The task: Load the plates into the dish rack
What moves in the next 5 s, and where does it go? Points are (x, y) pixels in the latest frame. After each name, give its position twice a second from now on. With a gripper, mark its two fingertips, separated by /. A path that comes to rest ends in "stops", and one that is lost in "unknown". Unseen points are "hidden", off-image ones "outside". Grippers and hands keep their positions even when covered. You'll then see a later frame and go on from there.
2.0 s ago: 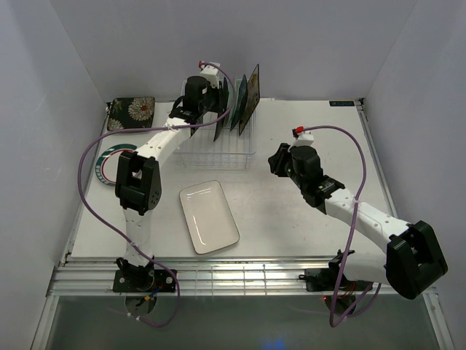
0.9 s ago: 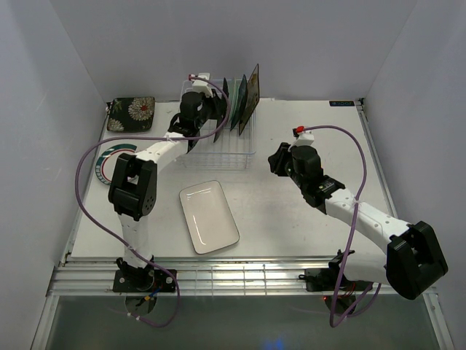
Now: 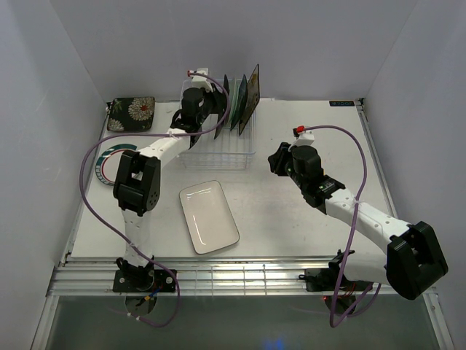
robot's left gripper: (224, 95)/(226, 95) (225, 90)/(227, 90) (228, 84)/(230, 84) (216, 83)/(232, 86) (181, 81)/(206, 88) (155, 105)/(182, 111) (133, 117)/(158, 116) (130, 127)/(154, 125) (127, 128)/(151, 126) (124, 129)/(148, 126) (120, 131)/(145, 128)
robot's right gripper: (269, 157)/(275, 158) (269, 157)/(275, 158) (269, 157)/(275, 158) (269, 157)/(275, 158) (256, 169)/(275, 166) (253, 181)/(271, 176) (246, 159)/(265, 158) (249, 144)/(260, 146) (252, 141)/(257, 142) (254, 140)/(258, 141) (255, 133)/(266, 134)

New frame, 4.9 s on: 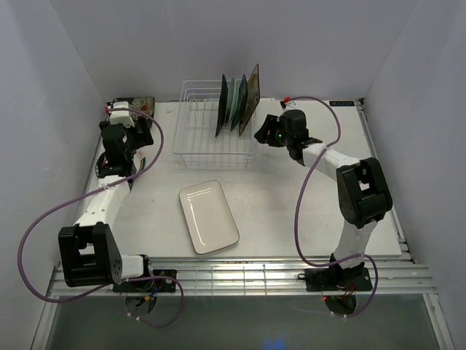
round white plate with green and red rim: (119, 165) (119, 165) (119, 165) (119, 165) (119, 165) (118, 165) (113, 163) (118, 151) (127, 136) (142, 117) (166, 98)
robot's left gripper: (121, 130)/(146, 127) (121, 140)/(146, 141) (132, 164)/(154, 173) (131, 171)/(149, 182) (127, 167)/(143, 177) (128, 165)/(139, 173) (131, 169)/(131, 170) (135, 166)/(135, 166) (139, 140)/(139, 140) (151, 109)/(152, 109) (170, 96)/(170, 96)
robot's right gripper: (255, 135)/(265, 137) (261, 123)/(274, 124) (269, 135)/(283, 135) (269, 141)/(284, 141) (269, 141)/(284, 141) (270, 140)/(285, 139) (270, 141)/(285, 140) (270, 141)/(285, 141) (270, 142)/(285, 141) (271, 145)/(286, 144) (272, 148)/(287, 147)

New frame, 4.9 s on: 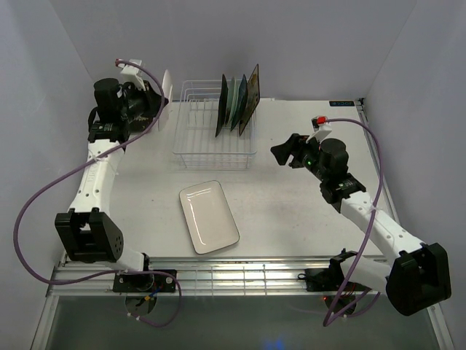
round white plate with green and red rim: (163, 101) (181, 83) (201, 85) (212, 88) (212, 94) (214, 99) (215, 101) stops
robot's left gripper: (166, 99)/(167, 99) (178, 83)/(179, 83) (197, 85)/(197, 85) (209, 90)/(209, 90) (208, 97)/(208, 97) (213, 101)/(213, 101) (216, 104)/(216, 104) (213, 102)/(223, 105) (204, 98)/(221, 103) (181, 100)/(201, 107) (148, 113)/(170, 120)
robot's right gripper: (272, 148)/(286, 147) (276, 149)/(290, 149) (281, 151)/(295, 151) (283, 151)/(297, 152) (283, 154)/(296, 154) (283, 154)/(297, 155) (283, 155)/(297, 156) (284, 155)/(298, 155) (284, 155)/(298, 156) (286, 158)/(300, 158) (286, 166)/(301, 166)

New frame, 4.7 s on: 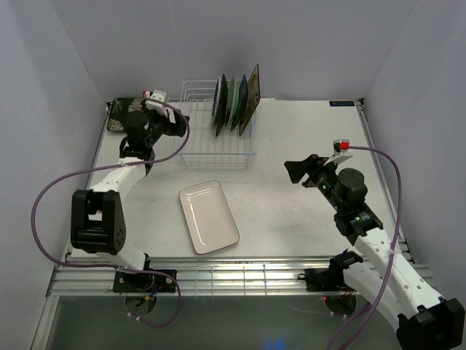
black square floral plate: (131, 114) (131, 114) (131, 114) (131, 114) (131, 114) (131, 114) (131, 114) (126, 111) (126, 116) (128, 114) (138, 108)
robot's left gripper: (169, 110)/(189, 117) (135, 110)/(158, 116) (129, 118)/(149, 128) (131, 125)/(147, 139) (136, 125)/(149, 140) (136, 119)/(147, 132) (137, 120)/(145, 130) (142, 123)/(142, 123) (142, 124)/(142, 124) (143, 119)/(143, 119) (148, 109)/(148, 109)
robot's right gripper: (286, 162)/(300, 162) (286, 167)/(300, 166) (285, 169)/(299, 168) (283, 170)/(297, 170) (283, 170)/(297, 169) (282, 171)/(296, 169) (281, 171)/(295, 170) (281, 171)/(294, 170) (281, 172)/(294, 171) stops

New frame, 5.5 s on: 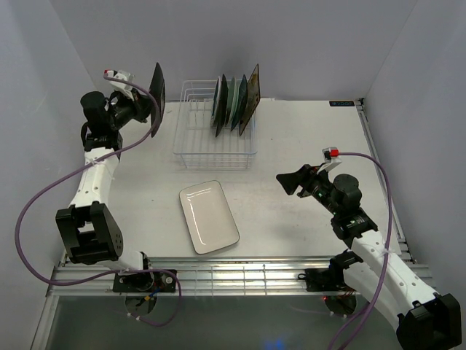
black square floral plate: (157, 99) (170, 83) (193, 85) (200, 91) (202, 98) (205, 103) stops
robot's left gripper: (157, 98)/(157, 98) (166, 83)/(166, 83) (189, 83)/(189, 83) (198, 91)/(198, 91) (203, 103)/(203, 103) (203, 103)/(206, 104) (200, 92)/(212, 99) (182, 92)/(201, 107) (179, 132)/(195, 153) (183, 160)/(197, 181) (184, 169)/(197, 190)
robot's right gripper: (277, 175)/(290, 173) (277, 175)/(289, 173) (277, 174)/(289, 172) (280, 174)/(291, 172) (280, 174)/(292, 172) (280, 174)/(292, 173) (279, 175)/(291, 174) (268, 189)/(279, 188) (247, 206)/(258, 204) (225, 207)/(234, 204) (214, 208)/(222, 206)

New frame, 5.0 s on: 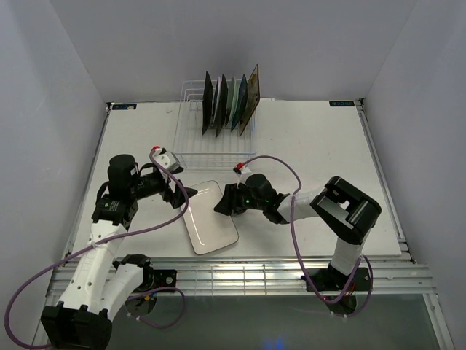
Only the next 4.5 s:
white rectangular plate: (208, 217) (207, 223) (210, 224) (220, 213) (221, 205) (221, 197) (221, 184) (215, 162) (209, 138) (202, 120)
robot's left gripper: (184, 169)/(197, 190) (183, 169)/(196, 191) (182, 170)/(195, 191) (181, 164)/(196, 183) (175, 158)/(193, 174) (165, 156)/(185, 169) (150, 153)/(172, 161) (136, 134)/(155, 135) (152, 136)/(166, 129) (160, 137)/(171, 126)
robot's right gripper: (214, 208)/(223, 206) (219, 208)/(219, 208) (223, 207)/(223, 207) (233, 197)/(233, 197) (234, 195)/(234, 195) (232, 182)/(232, 182) (232, 169)/(232, 169) (226, 147)/(226, 147) (222, 124)/(222, 124) (215, 110)/(215, 110)

